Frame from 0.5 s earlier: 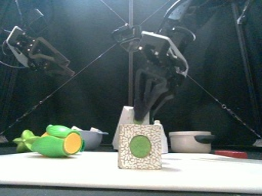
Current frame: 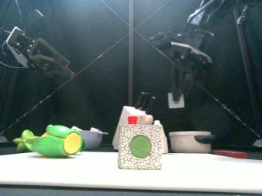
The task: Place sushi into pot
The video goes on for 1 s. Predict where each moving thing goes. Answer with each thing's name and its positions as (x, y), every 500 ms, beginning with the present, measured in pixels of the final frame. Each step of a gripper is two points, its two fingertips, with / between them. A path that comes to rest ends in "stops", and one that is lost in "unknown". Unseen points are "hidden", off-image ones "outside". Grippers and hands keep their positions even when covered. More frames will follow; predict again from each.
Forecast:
white and green sushi piece: (176, 100) (189, 120) (188, 127)
right gripper: (176, 101)/(179, 102) (188, 121)/(190, 121) (187, 128)/(190, 127)

